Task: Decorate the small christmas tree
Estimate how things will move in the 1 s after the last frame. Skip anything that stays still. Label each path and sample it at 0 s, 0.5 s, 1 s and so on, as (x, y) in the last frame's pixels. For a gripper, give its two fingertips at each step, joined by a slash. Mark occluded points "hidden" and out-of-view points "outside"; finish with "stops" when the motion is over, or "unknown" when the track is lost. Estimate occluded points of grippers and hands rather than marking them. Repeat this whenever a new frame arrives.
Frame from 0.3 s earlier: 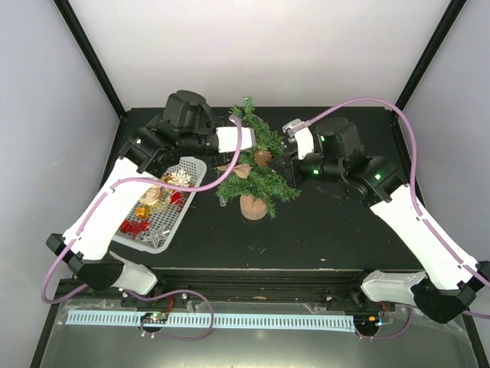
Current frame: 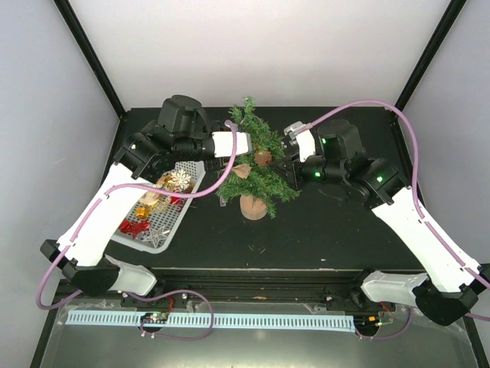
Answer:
left gripper: (256, 155)/(256, 155) (225, 169)/(225, 169) (196, 178)/(196, 180)
right gripper: (270, 163)/(270, 166) (280, 171)/(282, 174) (325, 179)/(327, 184)

